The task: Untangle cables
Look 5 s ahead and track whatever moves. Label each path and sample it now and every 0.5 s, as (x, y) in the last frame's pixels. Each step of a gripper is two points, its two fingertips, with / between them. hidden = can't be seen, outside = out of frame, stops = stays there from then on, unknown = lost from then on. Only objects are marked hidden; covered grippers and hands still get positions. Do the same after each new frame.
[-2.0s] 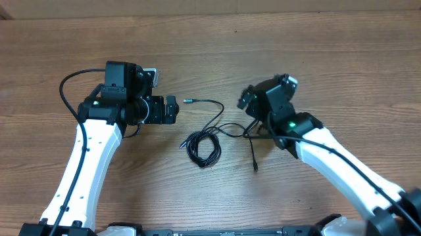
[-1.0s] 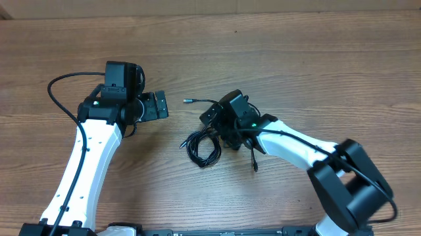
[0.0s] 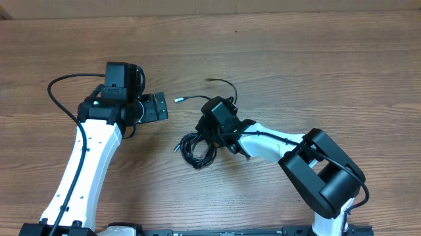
tangled black cable bundle: (201, 139) (222, 131) (212, 115) (217, 116) (221, 117) (220, 117) (217, 114) (214, 103) (214, 105) (213, 103) (221, 106)
robot's left gripper: (131, 113)/(163, 106) (135, 115)/(167, 108) (160, 119)/(186, 113) (190, 113)/(202, 117) (194, 107)/(205, 115) (204, 115)/(210, 120) (199, 112)/(199, 112) (198, 98)/(198, 98) (187, 96)/(187, 95) (202, 99)/(203, 99) (211, 102)/(211, 102)
robot's right gripper: (204, 126)/(204, 126) (215, 114)/(215, 114) (209, 101)/(209, 101) (213, 101)/(213, 101) (225, 102)/(225, 102) (218, 101)/(219, 101) (221, 110)/(221, 110) (248, 128)/(248, 128) (264, 127)/(265, 127) (236, 107)/(240, 109) (229, 111)/(239, 114)

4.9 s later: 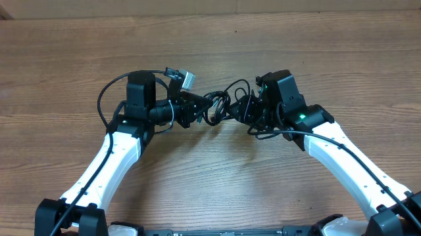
tangled black cable bundle: (221, 106) (220, 106) (218, 107) (214, 104) stops
robot's right gripper: (230, 110)/(239, 114) (234, 102)/(246, 103) (224, 110)/(230, 111) (212, 118)/(219, 115) (214, 115)/(220, 113) (218, 117)/(218, 117) (218, 118)/(226, 115) (223, 114)/(230, 111) (219, 115)/(226, 112) (215, 111)/(222, 107) (222, 109)/(229, 106)

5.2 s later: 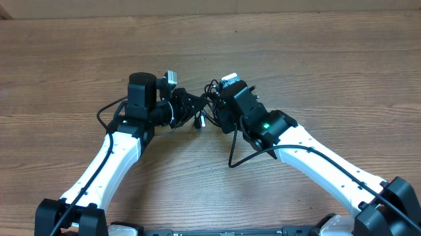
tangled black cable bundle: (212, 106) (212, 107) (213, 108) (213, 108) (212, 108) (214, 111) (219, 114) stops
robot's left gripper: (205, 102)/(205, 102) (206, 102)/(206, 102) (206, 102)/(206, 102) (207, 103)/(207, 103) (201, 109)/(201, 109) (203, 110)/(203, 109) (215, 107)/(215, 107) (211, 106)/(211, 106) (210, 106)/(210, 106) (213, 108)/(213, 108) (214, 104)/(214, 104)
robot's right gripper: (223, 108)/(231, 104) (225, 112)/(234, 108) (222, 113)/(232, 108) (224, 108)/(235, 104) (234, 101)/(234, 101) (221, 91)/(221, 91) (216, 111)/(232, 106) (216, 108)/(249, 106) (254, 103)/(286, 119) (247, 107)/(275, 125) (236, 115)/(256, 133)

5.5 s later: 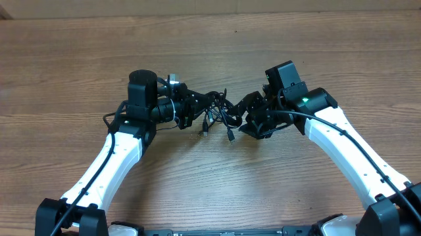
tangled black cable bundle: (220, 112) (220, 109) (224, 106) (226, 108) (217, 106) (204, 99) (201, 98) (205, 103) (205, 108) (204, 113) (200, 108)
robot's left gripper: (213, 99)/(213, 99) (211, 98)/(211, 97) (198, 129)/(209, 103) (222, 129)/(230, 107) (220, 107)/(220, 107) (201, 98)/(201, 98) (206, 100)/(206, 100) (207, 103)/(207, 103) (206, 107)/(206, 107) (199, 99)/(199, 99) (192, 92)/(192, 92)
robot's right gripper: (229, 115)/(239, 128) (233, 117)/(233, 117) (244, 111)/(244, 111) (243, 114)/(243, 114) (236, 118)/(242, 125) (223, 98)/(238, 115) (215, 95)/(237, 103) (260, 82)/(270, 86) (247, 79)/(261, 100) (250, 82)/(267, 101) (231, 105)/(252, 100)

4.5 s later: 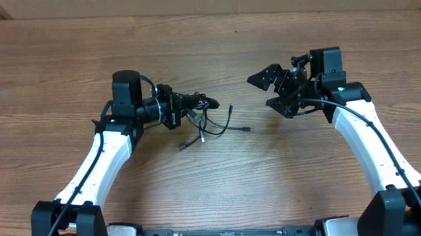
tangled black cable bundle: (204, 113) (200, 108) (199, 107) (200, 107) (200, 107) (200, 107) (201, 108) (200, 107) (215, 97) (228, 91) (224, 97)
robot's left gripper: (199, 99)/(199, 99) (192, 92)/(192, 92) (193, 93)/(192, 93) (193, 94)/(193, 93) (193, 94)/(193, 93) (193, 94)/(193, 93) (193, 94)/(193, 93) (196, 99)/(194, 90) (186, 103)/(190, 75) (199, 99)/(204, 73) (223, 110)/(224, 90)
robot's right gripper: (250, 82)/(267, 101) (231, 105)/(252, 100) (217, 99)/(231, 81) (218, 95)/(228, 77) (214, 102)/(225, 77) (213, 107)/(218, 86) (209, 104)/(211, 90) (206, 96)/(206, 95) (240, 82)/(240, 82) (243, 81)/(243, 81) (239, 86)/(239, 86)

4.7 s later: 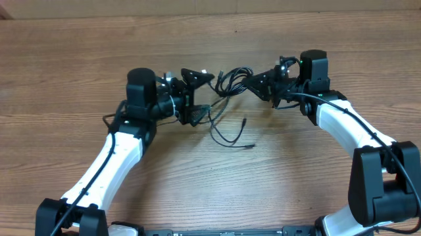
tangled black cable bundle: (230, 91) (221, 100) (212, 104) (207, 107) (208, 107) (209, 108) (203, 110) (198, 113) (206, 114) stops
robot's left gripper: (210, 105)/(212, 77) (220, 112)/(220, 91) (215, 107)/(213, 89) (204, 100)/(204, 99) (217, 104)/(217, 104) (212, 113)/(212, 113) (192, 114)/(193, 114) (196, 116)/(196, 115) (204, 116)/(204, 116) (204, 115)/(205, 115) (211, 117)/(211, 117)
robot's right gripper: (244, 82)/(244, 82) (238, 87)/(238, 87) (225, 95)/(225, 95) (224, 92)/(227, 96) (242, 98)/(247, 101) (244, 102)/(246, 102) (235, 106)/(238, 105) (242, 90)/(249, 88) (240, 107)/(249, 102) (231, 116)/(241, 111) (218, 120)/(228, 111)

